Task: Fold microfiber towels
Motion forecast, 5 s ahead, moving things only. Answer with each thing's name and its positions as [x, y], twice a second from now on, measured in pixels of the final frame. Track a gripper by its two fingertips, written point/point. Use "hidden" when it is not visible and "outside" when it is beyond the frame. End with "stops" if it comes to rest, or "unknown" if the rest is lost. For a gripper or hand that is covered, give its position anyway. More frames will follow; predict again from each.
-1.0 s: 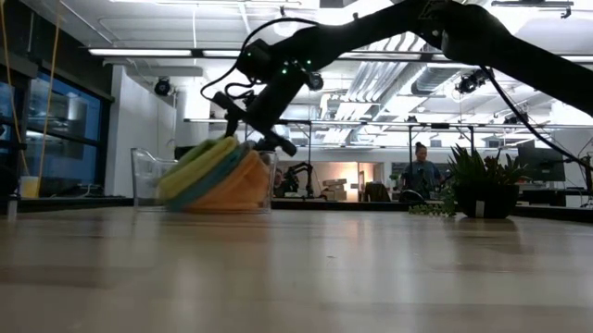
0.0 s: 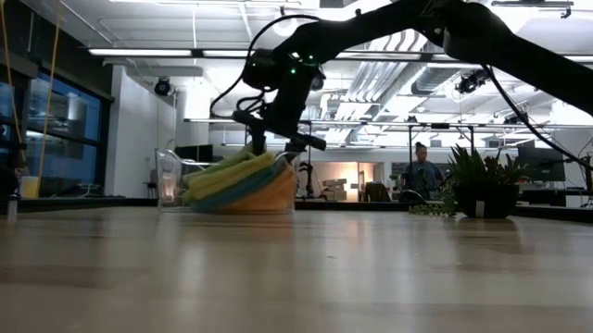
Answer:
clear plastic bin: [226, 181] [241, 182] [255, 182] [262, 182] stops
green microfiber towel: [220, 166] [237, 166] [255, 166] [263, 167] [264, 167] [265, 167] stops
yellow microfiber towel: [231, 176] [248, 175] [265, 175] [273, 175] [273, 175] [274, 176] [275, 177] stops
blue microfiber towel: [240, 188] [256, 188] [272, 189] [278, 189] [279, 189] [280, 190] [279, 191] [278, 195] stops
orange microfiber towel: [260, 194] [274, 195] [287, 196] [293, 196] [294, 197] [295, 197] [295, 199] [295, 201] stops
robot's right gripper: [256, 170]/[276, 176] [272, 168]/[292, 171] [285, 162]/[304, 164] [303, 156]/[322, 155] [315, 140]/[333, 139] [278, 138]/[279, 138] [295, 165]/[296, 166] [299, 190]/[299, 190] [293, 182]/[293, 182] [308, 123]/[308, 123] [346, 66]/[346, 66]

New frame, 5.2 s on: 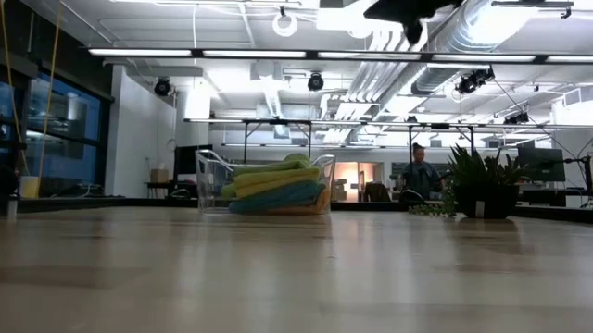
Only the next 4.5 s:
robot's left gripper: outside outside outside [148, 53]/[148, 53] [152, 59]/[152, 59] stops
robot's right gripper: [361, 22]/[361, 22] outside outside outside outside [479, 51]/[479, 51] [463, 88]/[463, 88] [463, 93]/[463, 93] stops

